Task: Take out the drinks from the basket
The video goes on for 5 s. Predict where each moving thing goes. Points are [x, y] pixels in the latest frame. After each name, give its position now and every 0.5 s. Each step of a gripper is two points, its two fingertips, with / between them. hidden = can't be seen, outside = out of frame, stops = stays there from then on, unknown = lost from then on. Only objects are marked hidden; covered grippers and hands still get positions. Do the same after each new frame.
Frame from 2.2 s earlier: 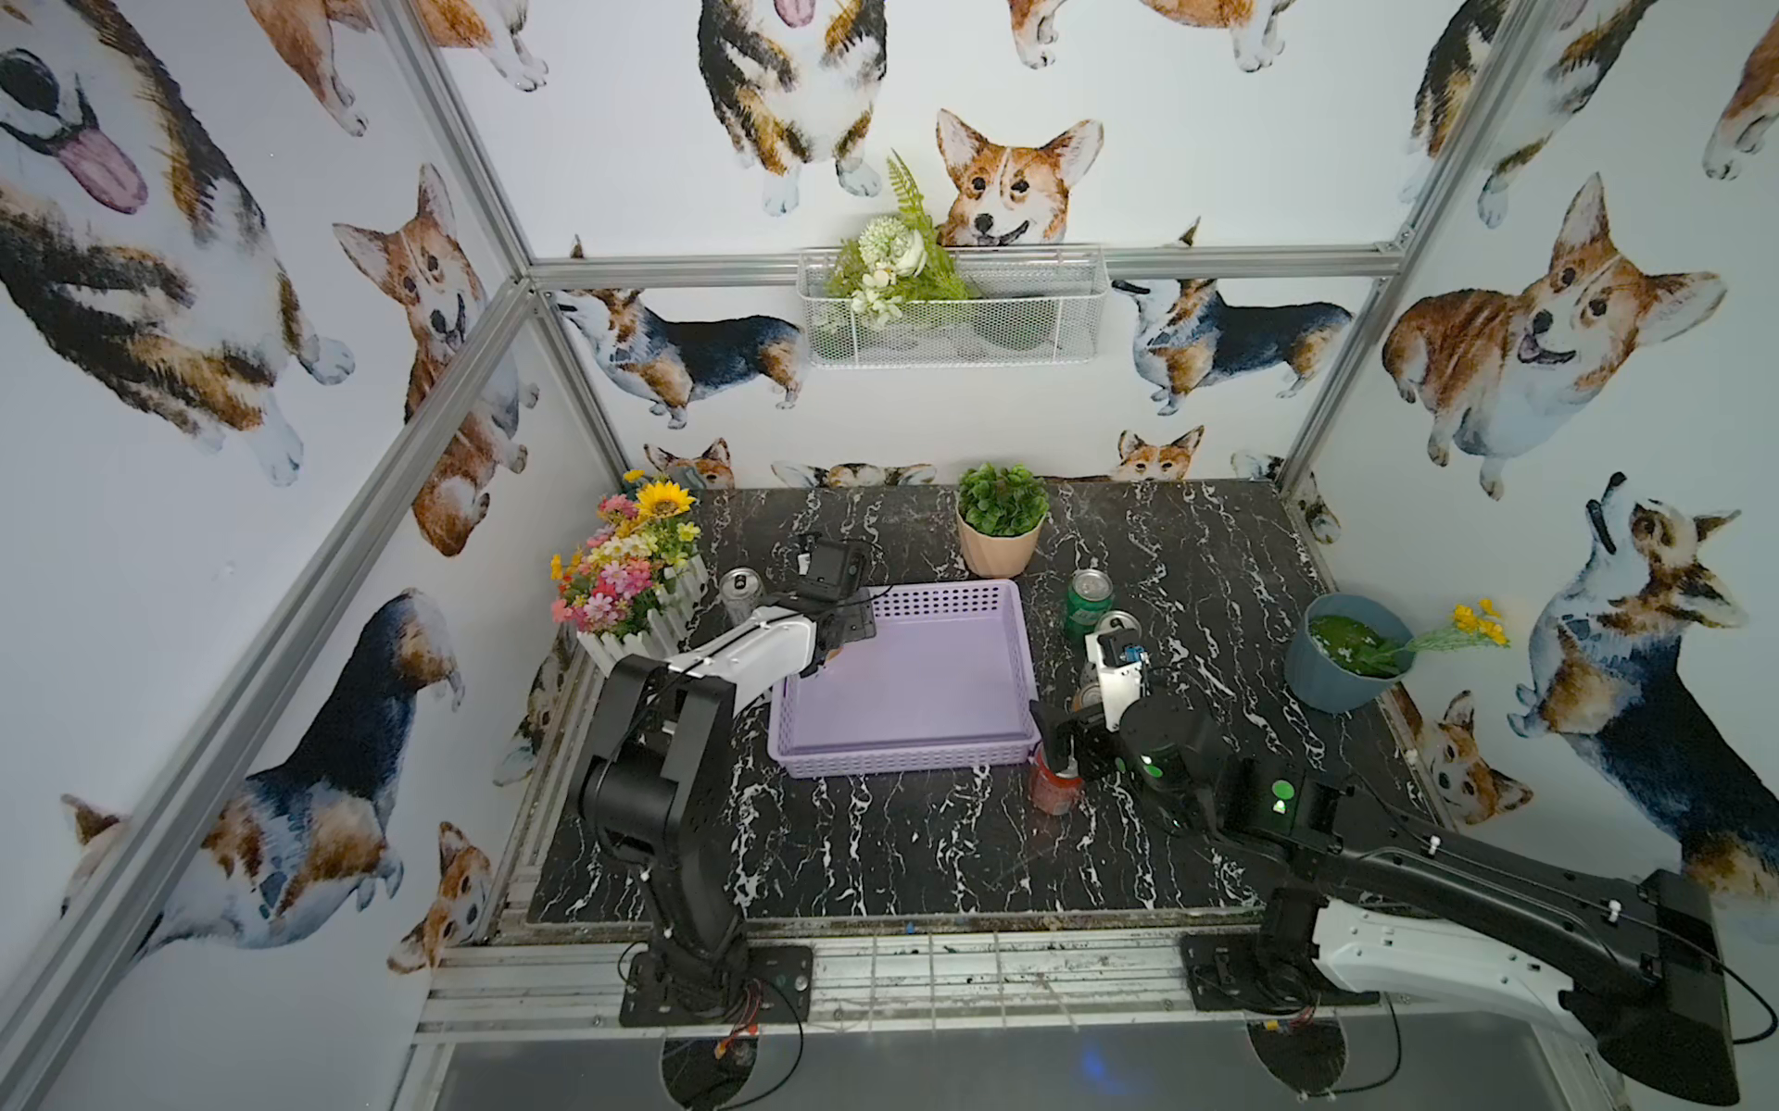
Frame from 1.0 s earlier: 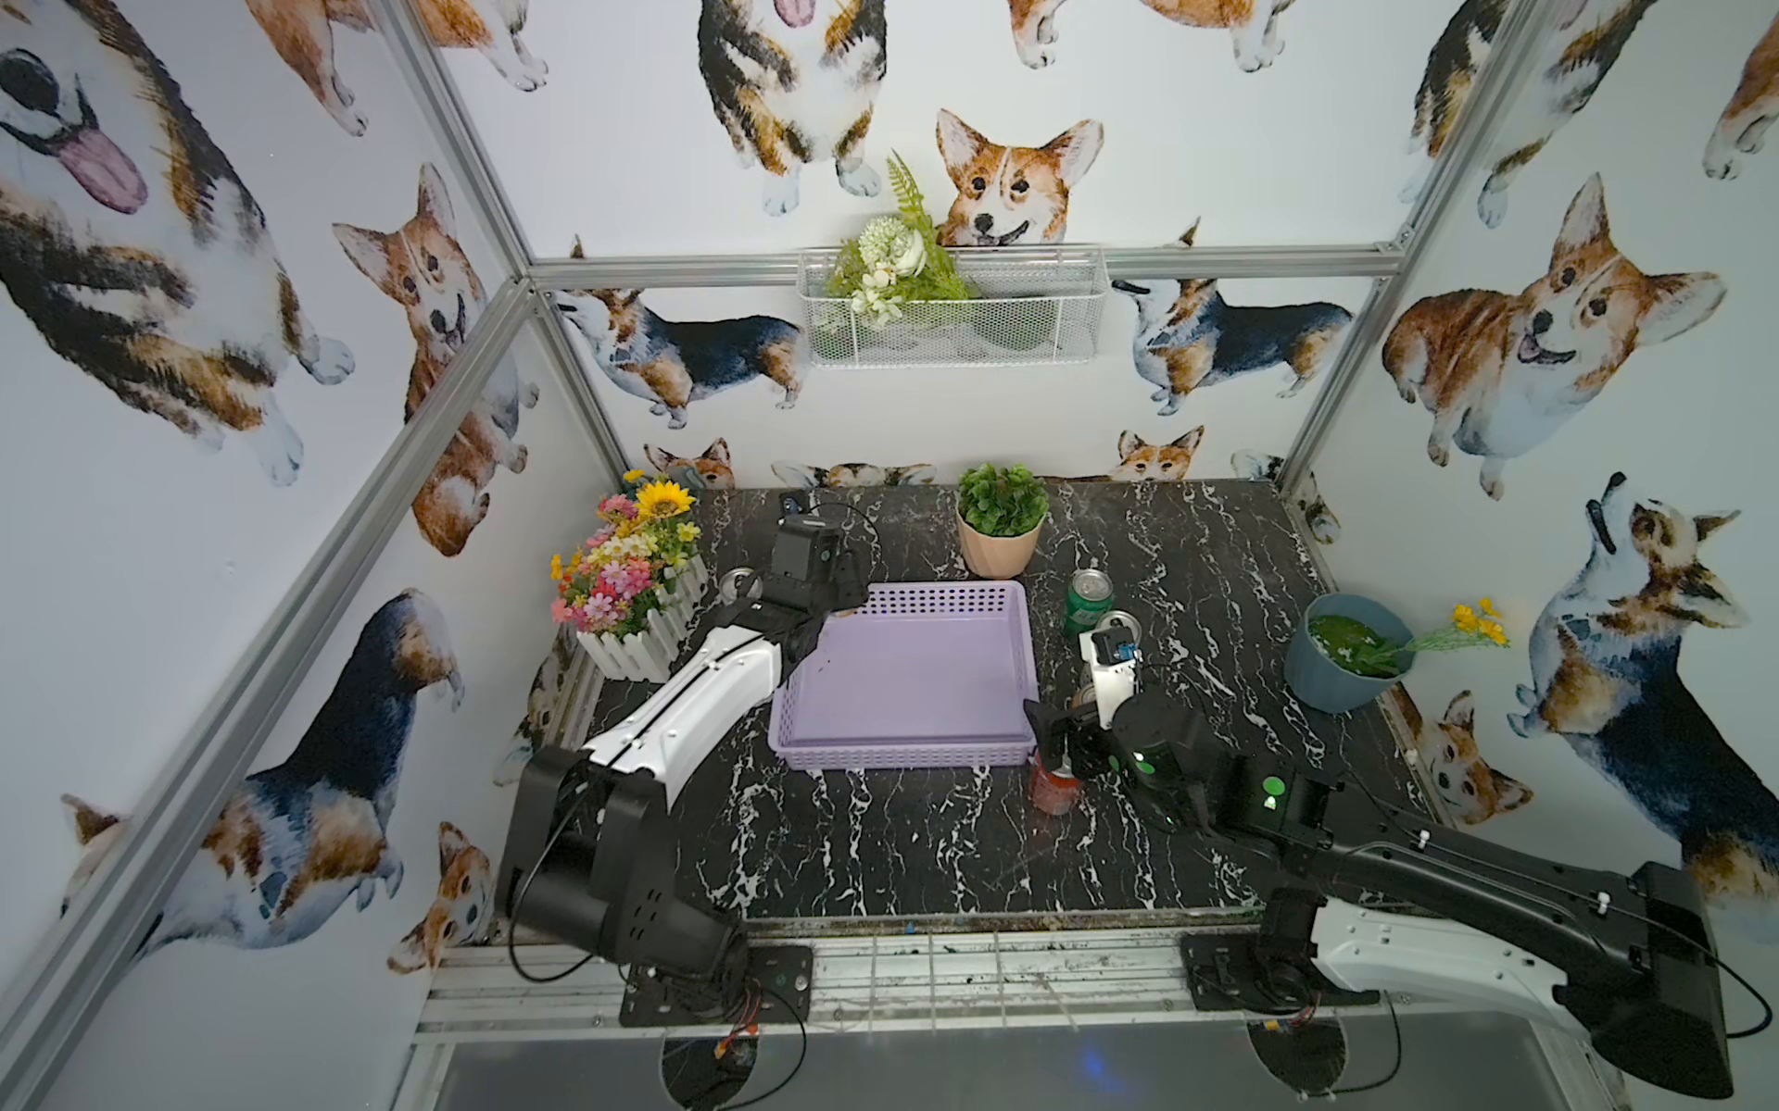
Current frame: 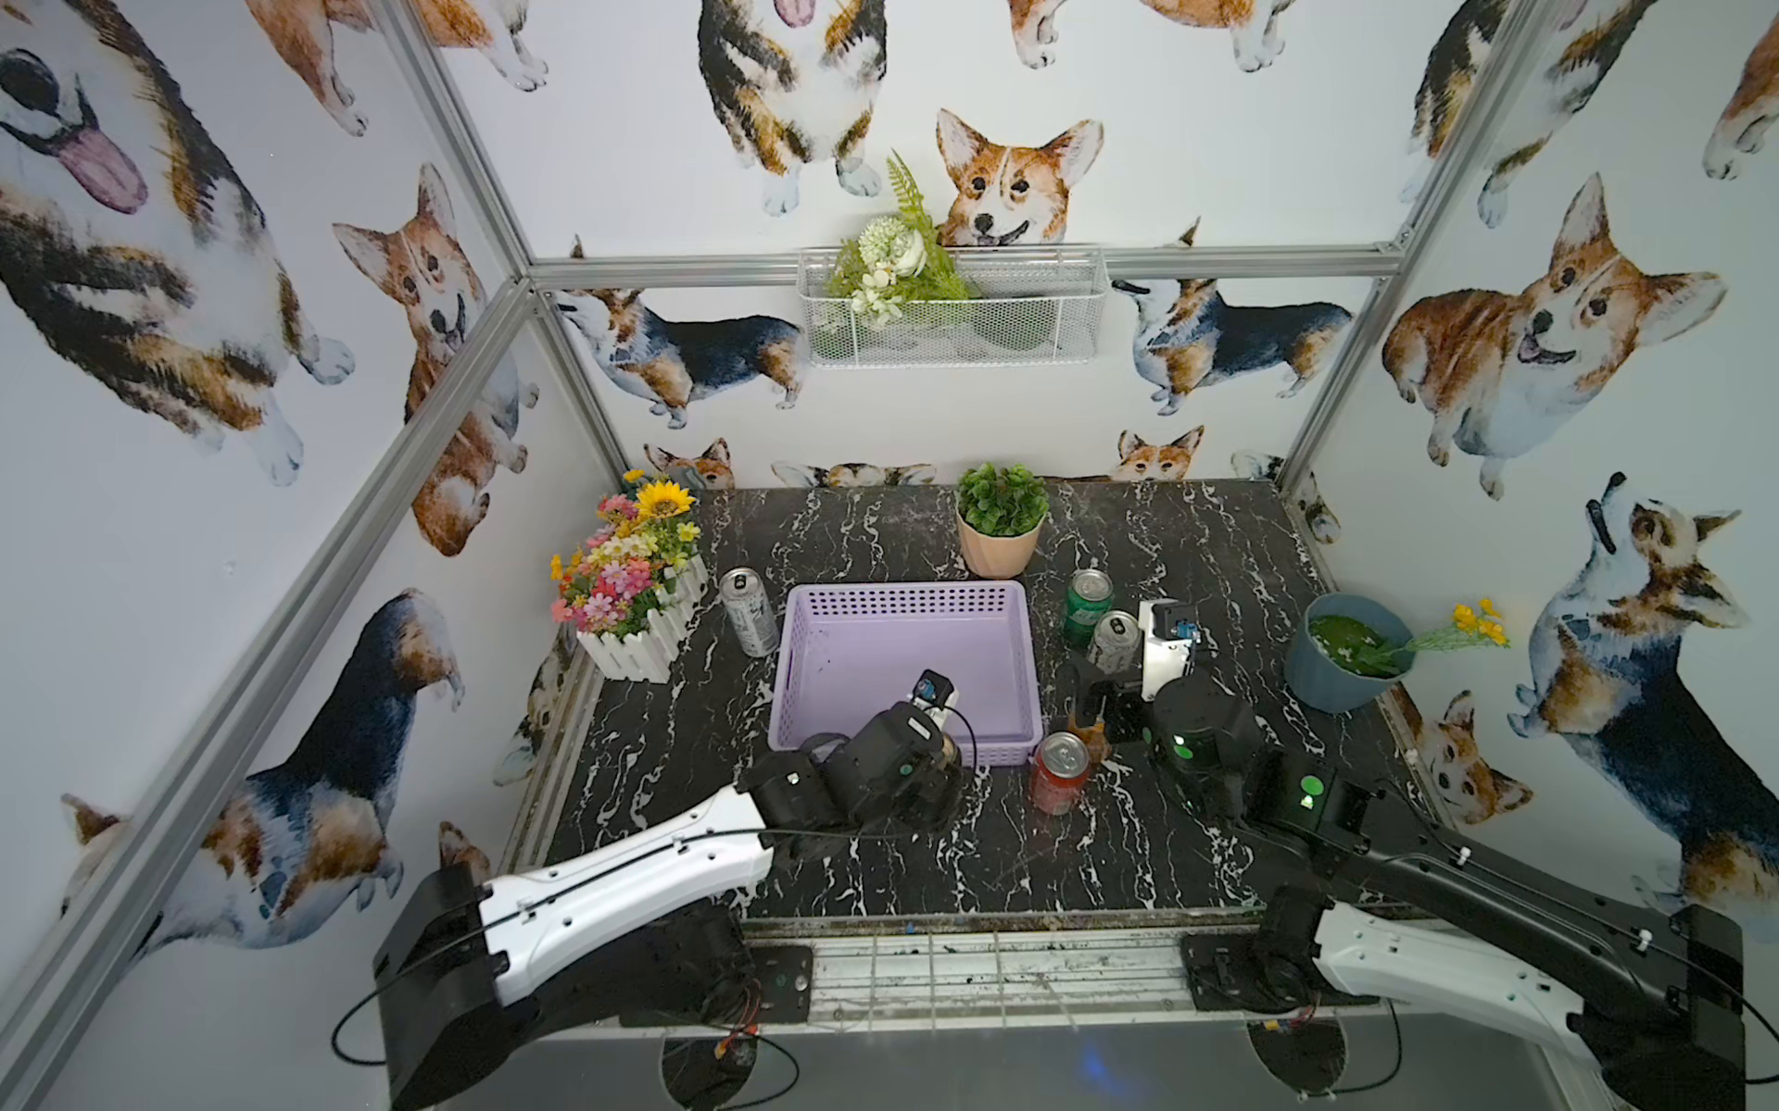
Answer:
left gripper: [917, 769]/[953, 803] [953, 775]/[987, 811] [949, 771]/[991, 812] [915, 742]/[977, 780] [788, 607]/[857, 608] [733, 593]/[810, 599] [711, 613]/[787, 618] [685, 626]/[769, 629] [692, 646]/[779, 647] stops
right gripper: [1084, 725]/[1126, 700] [1095, 717]/[1134, 692] [1102, 717]/[1141, 689] [1104, 710]/[1142, 680] [1112, 659]/[1143, 620] [1130, 627]/[1160, 589] [1149, 613]/[1177, 579] [1154, 619]/[1185, 586] [1156, 619]/[1188, 588] [1164, 640]/[1202, 614] [1179, 678]/[1227, 662]

